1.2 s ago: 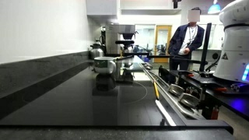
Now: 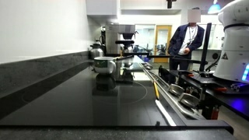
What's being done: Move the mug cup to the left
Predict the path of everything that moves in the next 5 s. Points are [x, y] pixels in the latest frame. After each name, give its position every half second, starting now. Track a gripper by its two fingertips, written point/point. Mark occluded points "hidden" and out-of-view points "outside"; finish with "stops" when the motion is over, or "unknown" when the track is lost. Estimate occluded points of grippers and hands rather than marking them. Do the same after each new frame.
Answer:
green and white mug: [105, 65] [105, 65] [105, 65] [105, 65] [105, 65] [105, 65] [105, 65] [104, 66] [103, 66] [101, 66] [105, 71]
gripper: [169, 8]/[173, 2] [154, 22]/[150, 17] [138, 30]/[130, 27] [138, 30]/[129, 27] [122, 38]/[110, 36] [117, 52]/[105, 53] [119, 58]/[106, 60] [118, 64]/[108, 66] [112, 64]/[110, 65] [112, 64]/[110, 64] [120, 63]/[119, 63]

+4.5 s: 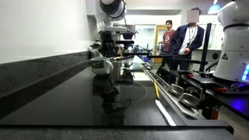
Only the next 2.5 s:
green and white mug: [101, 66] [105, 71] [109, 77] [113, 81] stops
gripper: [112, 64]/[111, 64] [121, 63]/[120, 64] [123, 72]/[122, 72] [121, 76]/[119, 76] [121, 69]/[115, 70] [123, 40]/[113, 35]

